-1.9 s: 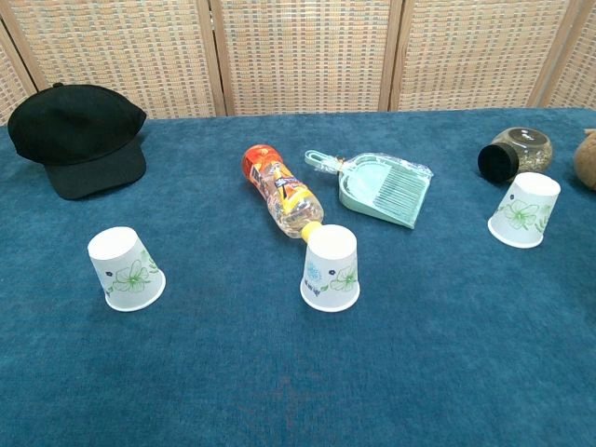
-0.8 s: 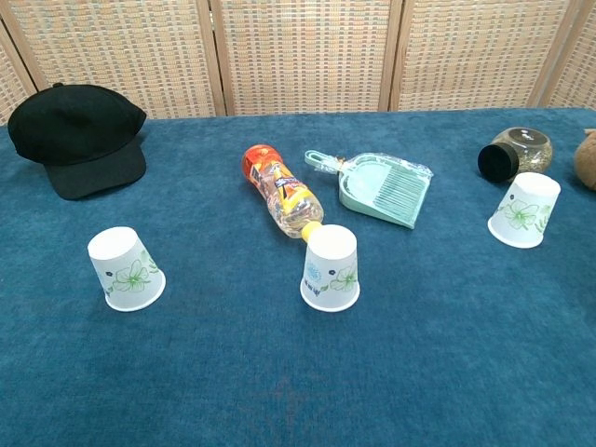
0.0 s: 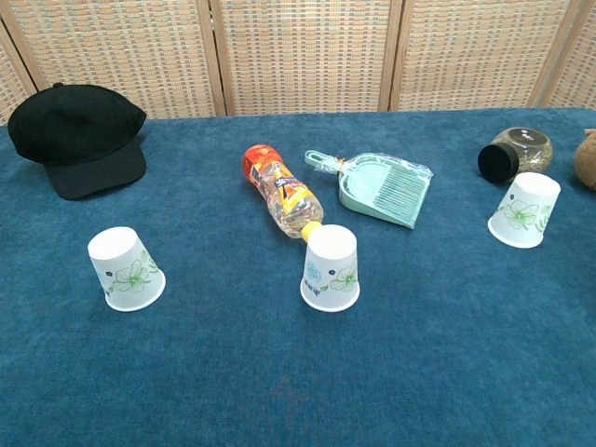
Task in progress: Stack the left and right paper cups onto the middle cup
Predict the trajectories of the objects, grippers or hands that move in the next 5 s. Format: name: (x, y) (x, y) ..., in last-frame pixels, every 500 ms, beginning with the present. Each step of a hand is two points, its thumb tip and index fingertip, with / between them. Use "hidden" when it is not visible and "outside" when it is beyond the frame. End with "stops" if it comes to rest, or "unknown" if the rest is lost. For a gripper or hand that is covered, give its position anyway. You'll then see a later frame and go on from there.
white floral paper cup: (127, 269) (127, 269) (127, 269) (127, 269) (124, 253) (187, 185) (272, 190) (305, 223) (319, 237) stops
left robot hand: outside (27, 234)/(78, 167) (74, 264)/(126, 203) (101, 277)/(138, 232) (106, 259)/(131, 218) (169, 192)/(189, 145) (254, 195)/(274, 143) (278, 219)/(318, 143) (245, 207)/(286, 123) (184, 174)/(236, 149) (197, 166)/(255, 183)

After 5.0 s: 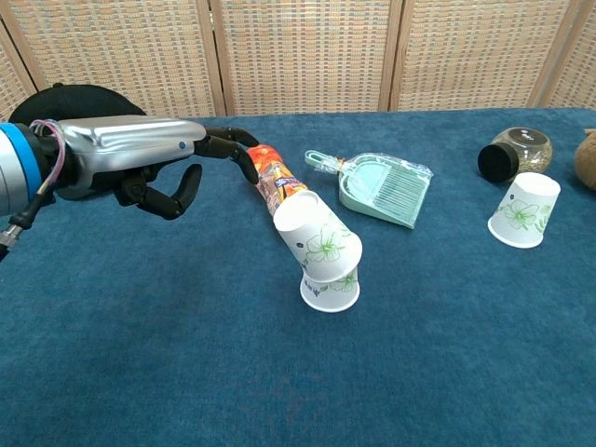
white floral paper cup: (319, 237) (319, 237) (326, 239) (331, 264) stops
white floral paper cup: (524, 210) (524, 210) (524, 210) (524, 210) (524, 210) (524, 210) (524, 210) (524, 210) (525, 212) (524, 204) (478, 147)
left robot hand: (197, 166)/(255, 183) (240, 178)/(297, 196) (268, 180)/(323, 195) (282, 178)/(334, 190) (179, 186)/(220, 93) outside outside outside outside outside outside
right robot hand: outside outside outside outside outside outside outside (541, 200)/(508, 149) (544, 212)/(519, 168) (542, 211)/(525, 168) (500, 159)/(482, 105)

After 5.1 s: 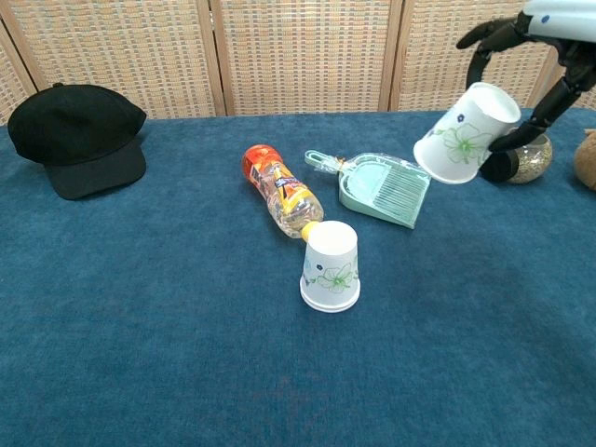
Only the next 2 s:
white floral paper cup: (467, 134) (394, 160) (381, 206) (353, 222) (334, 253)
right robot hand: (490, 147)/(471, 90) (425, 179)/(396, 109) (406, 221)/(381, 160) (377, 236)/(353, 176) (368, 232)/(329, 155)

